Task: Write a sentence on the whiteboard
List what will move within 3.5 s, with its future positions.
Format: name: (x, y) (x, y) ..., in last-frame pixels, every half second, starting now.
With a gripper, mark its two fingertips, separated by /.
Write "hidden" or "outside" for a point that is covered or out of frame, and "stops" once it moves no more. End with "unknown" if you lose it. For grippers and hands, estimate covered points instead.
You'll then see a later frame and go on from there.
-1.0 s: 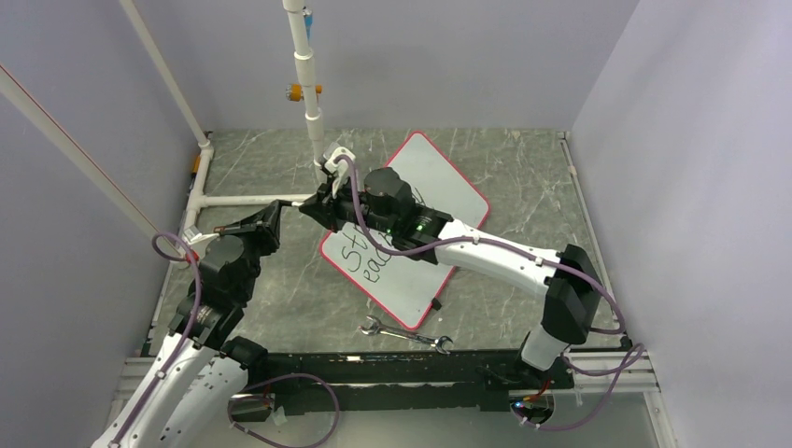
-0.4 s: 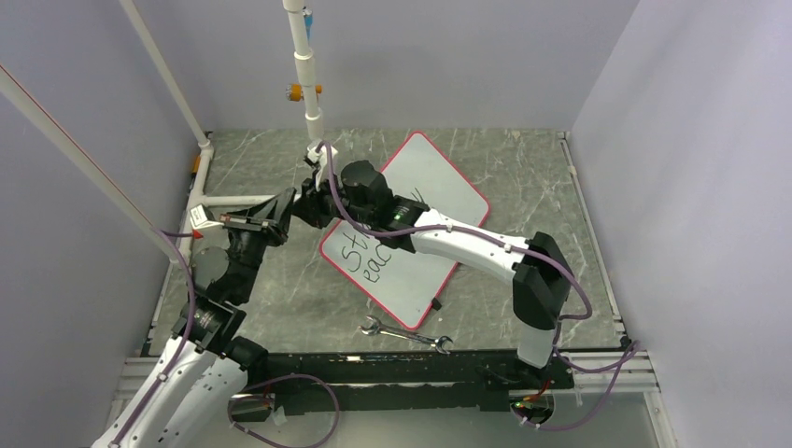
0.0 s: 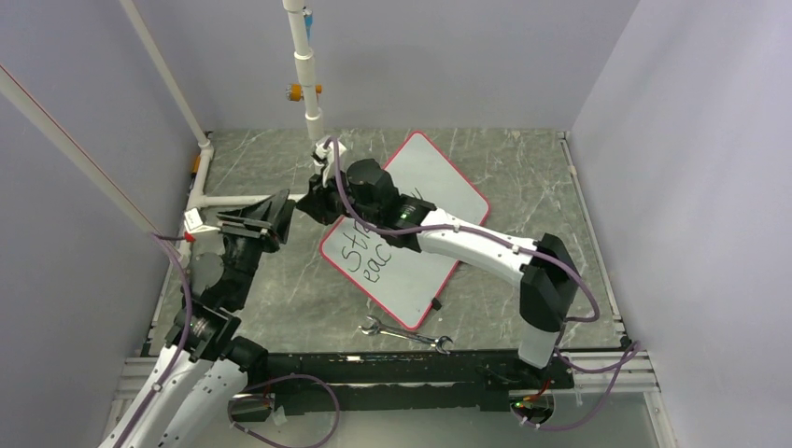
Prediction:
marker pen with black cap: (311, 200) hidden hidden hidden hidden (497, 274) stops
robot's left gripper: (291, 200)/(286, 189) (269, 215)/(271, 195) (254, 229)/(279, 212) (250, 236)/(285, 225) (252, 243)/(288, 232) (250, 244)/(286, 234) (219, 238)/(261, 228) (211, 247)/(255, 240)
robot's right gripper: (298, 203)/(300, 201) (349, 181)/(353, 179) (439, 201)/(443, 201) (495, 238)/(499, 239) (505, 248)/(513, 251) (491, 244)/(522, 255) (467, 218)/(506, 225) (472, 199)/(511, 202)

